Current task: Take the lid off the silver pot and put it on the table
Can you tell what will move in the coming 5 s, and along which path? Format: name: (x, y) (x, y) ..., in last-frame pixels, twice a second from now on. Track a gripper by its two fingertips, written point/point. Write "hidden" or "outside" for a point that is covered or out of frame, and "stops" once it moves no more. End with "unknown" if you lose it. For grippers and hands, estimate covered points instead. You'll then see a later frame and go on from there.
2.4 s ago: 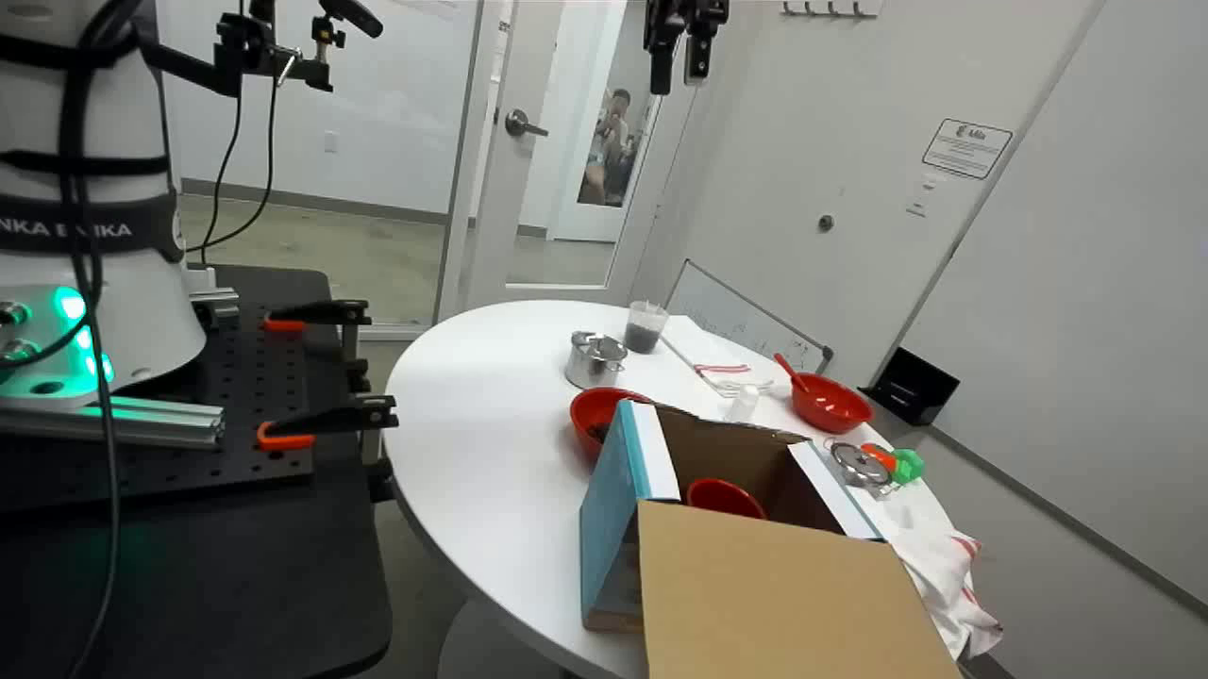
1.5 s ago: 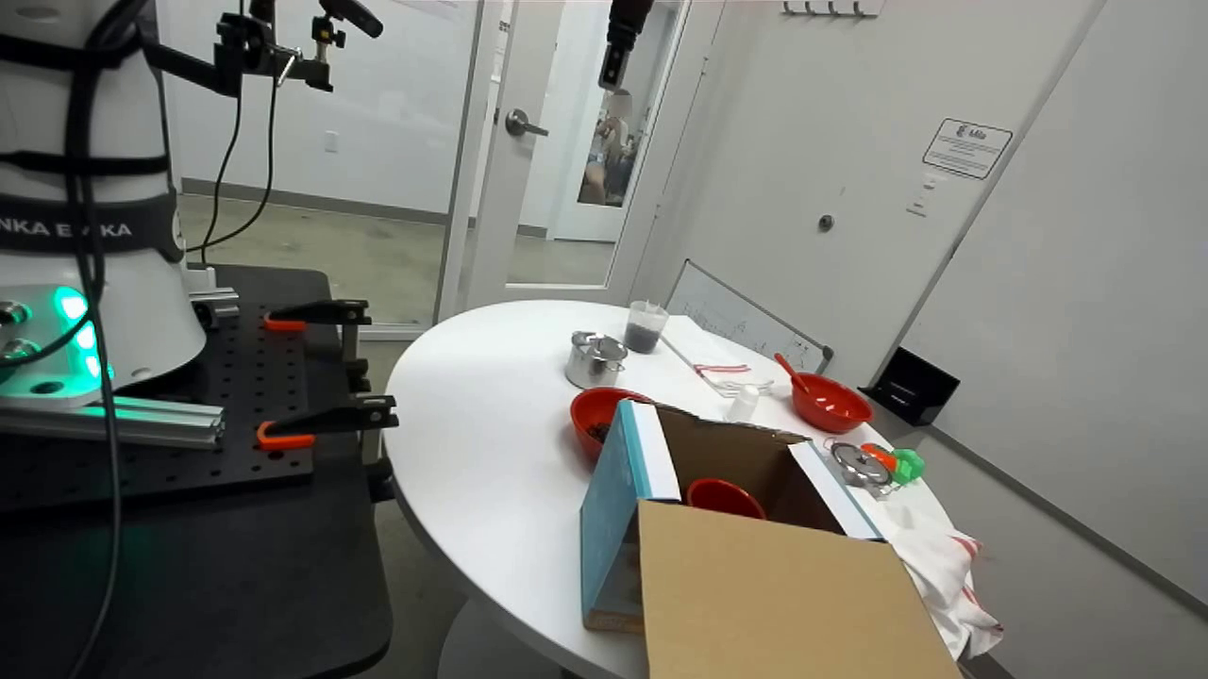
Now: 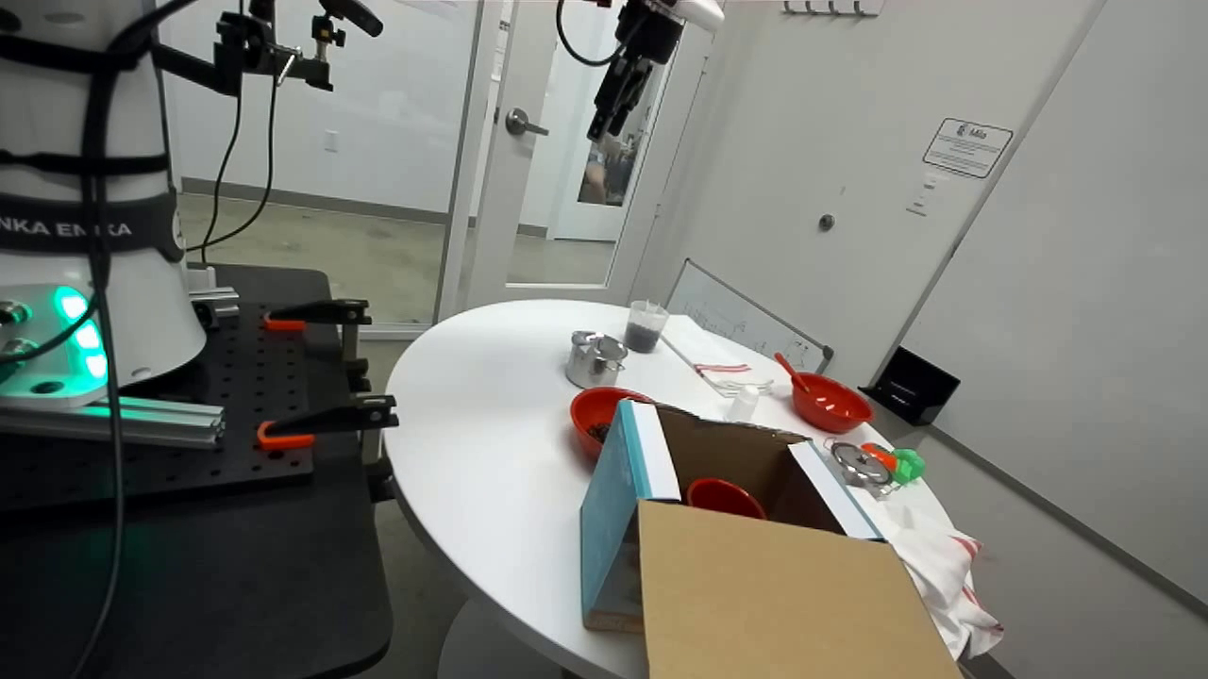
gripper: (596, 144)/(612, 137) (594, 154)/(613, 149) (557, 193)/(596, 190) (551, 234)/(598, 233) (564, 240)/(609, 239) (586, 249)/(627, 253) (589, 288)/(630, 294) (605, 316)/(646, 320) (594, 329)/(635, 332) (594, 334)/(636, 339) (584, 337)/(629, 345)

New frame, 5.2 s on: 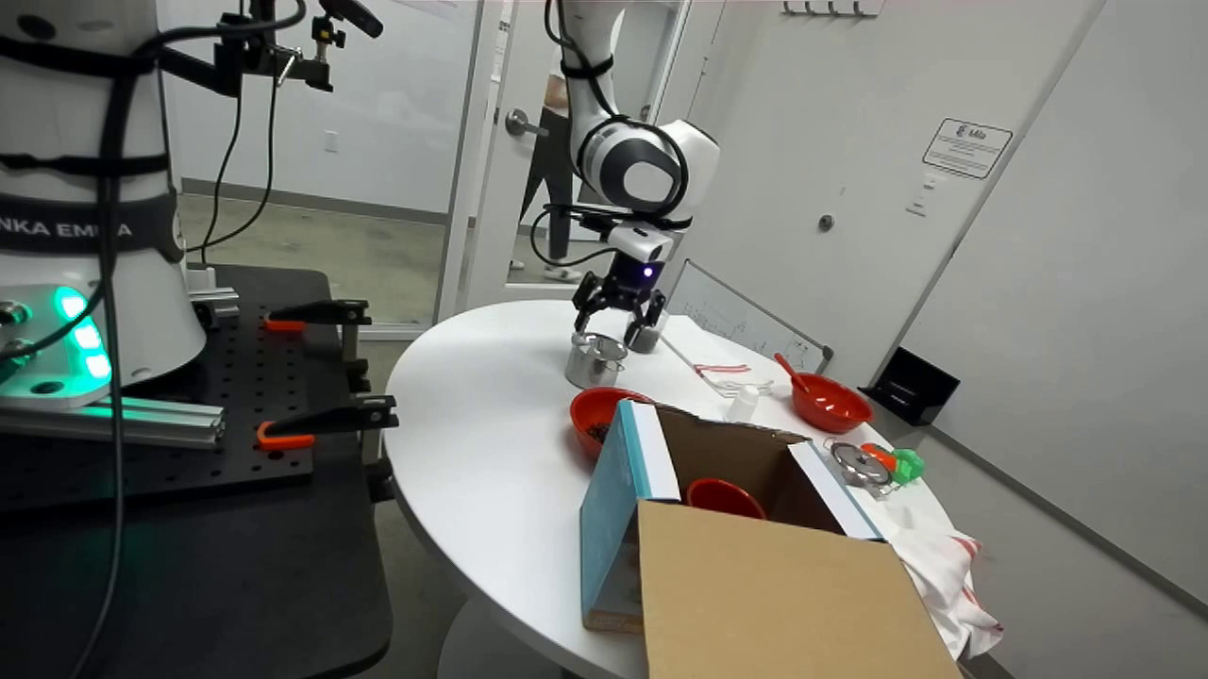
silver pot lid: (598, 345) (598, 345) (598, 345) (593, 344) (587, 343) (590, 321) (614, 243) (630, 203) (649, 232) (669, 249) (691, 260)
gripper: (581, 334)/(626, 342) (582, 324)/(620, 330) (588, 330)/(608, 333) (580, 334)/(609, 339) (591, 341)/(594, 342) (596, 321)/(596, 321) (618, 234)/(619, 234) (635, 197)/(635, 197) (659, 235)/(659, 235) (660, 238)/(660, 238) (697, 258)/(698, 258)

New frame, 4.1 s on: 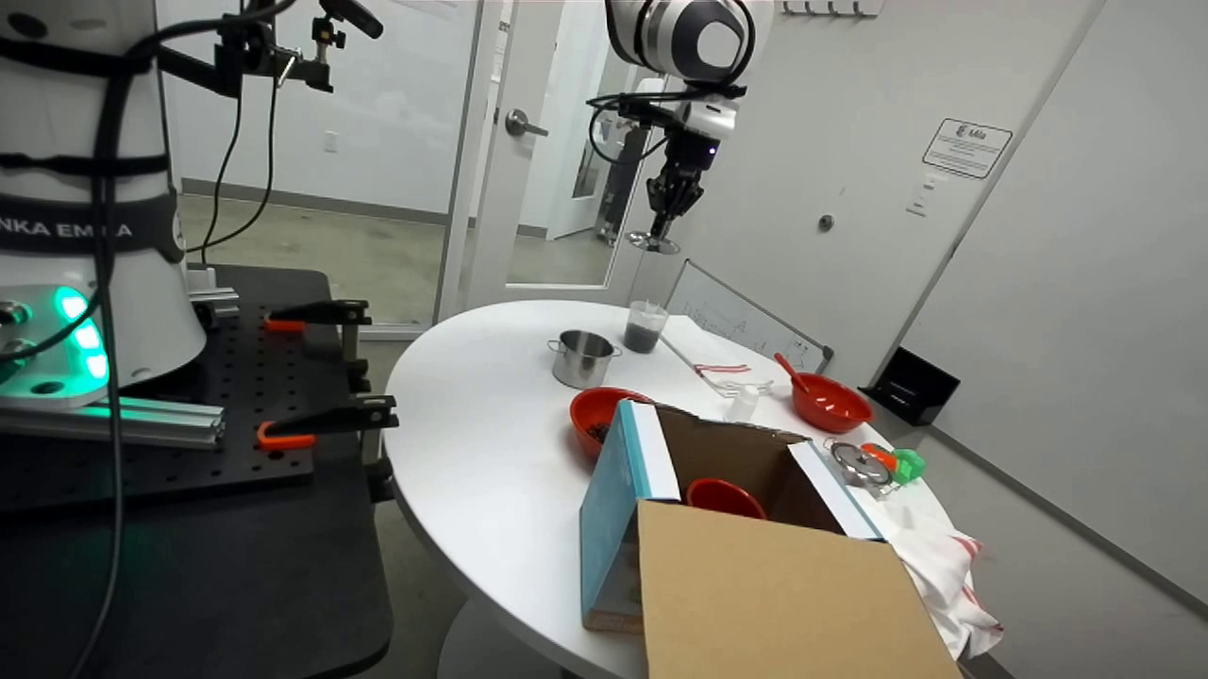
silver pot lid: (653, 241) (675, 252) (694, 268) (701, 301) (695, 339) (688, 361) (684, 373) (679, 391) stops
gripper: (658, 238)/(658, 238) (664, 243)/(664, 243) (706, 263)/(707, 263) (703, 299)/(704, 299) (703, 338)/(703, 338) (690, 362)/(690, 362) (683, 372)/(684, 372) (681, 397)/(681, 397) (675, 394)/(696, 398) (680, 369)/(719, 376) (667, 334)/(707, 344)

